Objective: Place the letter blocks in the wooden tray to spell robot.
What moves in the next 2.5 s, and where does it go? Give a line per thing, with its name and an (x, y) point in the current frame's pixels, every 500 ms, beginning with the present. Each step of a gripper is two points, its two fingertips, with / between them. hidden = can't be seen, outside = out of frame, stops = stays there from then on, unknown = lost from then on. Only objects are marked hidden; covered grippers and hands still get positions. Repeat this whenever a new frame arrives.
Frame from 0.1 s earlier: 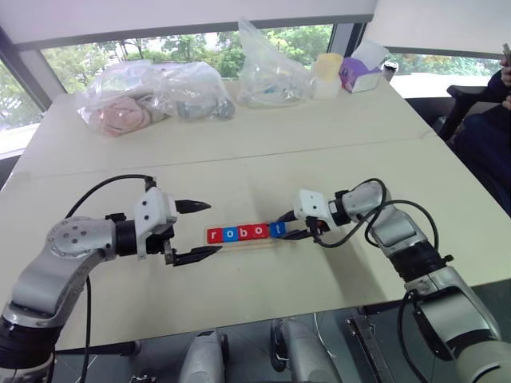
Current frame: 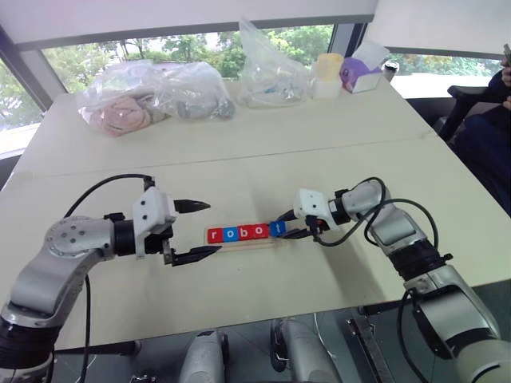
right gripper: (275, 221)/(278, 237) (276, 204)/(276, 227) (277, 186)/(274, 217) (277, 184)/(273, 217) (275, 189)/(272, 222) (275, 190)/(272, 223)

